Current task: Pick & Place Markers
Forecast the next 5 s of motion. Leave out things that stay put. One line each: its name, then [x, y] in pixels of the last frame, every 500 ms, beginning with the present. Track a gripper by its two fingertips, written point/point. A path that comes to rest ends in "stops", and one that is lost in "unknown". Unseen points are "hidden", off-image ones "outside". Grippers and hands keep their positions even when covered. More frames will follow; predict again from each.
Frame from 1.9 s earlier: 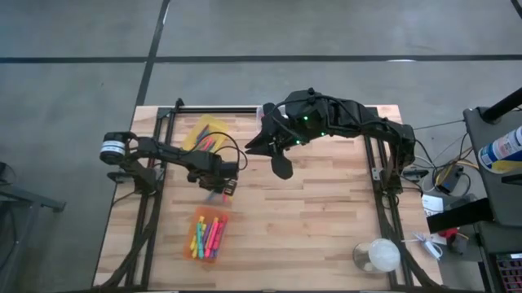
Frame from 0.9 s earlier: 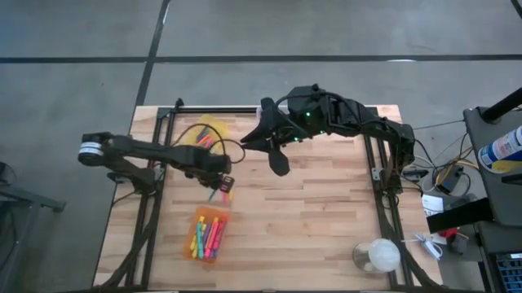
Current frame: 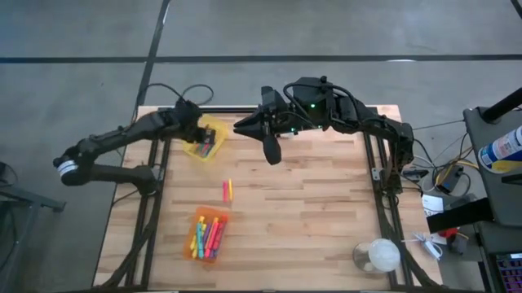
pink marker: [225, 191] [225, 191] [225, 191] [225, 191] [225, 191] [225, 191] [224, 191] [222, 188] [218, 180] [213, 165] [207, 151]
robot's left gripper: [205, 137]/[207, 137] [204, 133]/[207, 133] [210, 135]/[215, 136] [221, 163]/[226, 166] [220, 178]/[225, 180] [219, 187]/[225, 188] [220, 189]/[226, 191] [219, 187]/[222, 189] [221, 181]/[222, 182] [217, 155]/[219, 155] [200, 133]/[203, 134]

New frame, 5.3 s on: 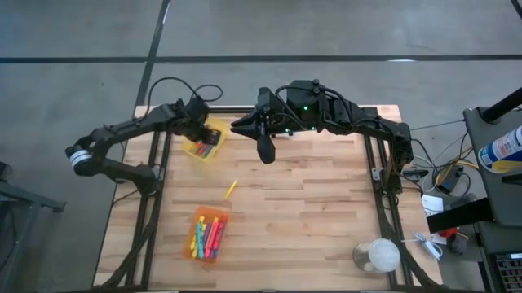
yellow marker: [231, 190] [231, 190] [231, 190] [231, 190] [229, 188] [224, 175] [209, 149] stops
robot's left gripper: [205, 137]/[210, 139] [223, 158]/[228, 160] [229, 182]/[233, 184] [229, 185]/[234, 188] [230, 185]/[232, 187] [230, 179]/[231, 180] [216, 148]/[217, 148] [206, 135]/[207, 135] [205, 135]/[210, 137] [220, 130]/[222, 133] [212, 151]/[211, 155]
robot's right gripper: [231, 130]/[232, 127] [231, 131]/[232, 127] [231, 131]/[232, 127] [231, 131]/[232, 128] [231, 131]/[232, 128] [231, 131]/[232, 128] [231, 131]/[232, 128] [231, 132]/[232, 128] [231, 131]/[232, 127] [239, 137]/[239, 134] [236, 155]/[236, 151]

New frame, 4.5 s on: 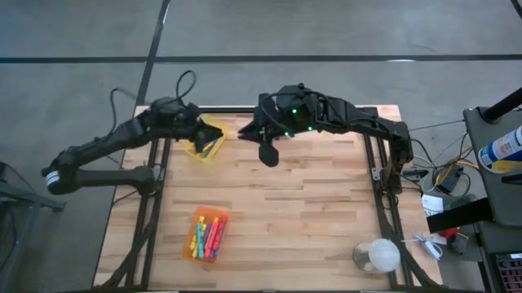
robot's left gripper: [220, 130]/[222, 133] [212, 151]/[211, 155] [211, 165]/[209, 169] [211, 161]/[209, 166] [209, 167]/[207, 172] [204, 166]/[202, 171] [203, 166]/[201, 172] [205, 158]/[205, 164] stops
robot's right gripper: [239, 137]/[239, 134] [236, 155]/[236, 151] [254, 155]/[254, 152] [282, 160]/[281, 157] [313, 164]/[313, 161] [325, 169]/[325, 166] stops

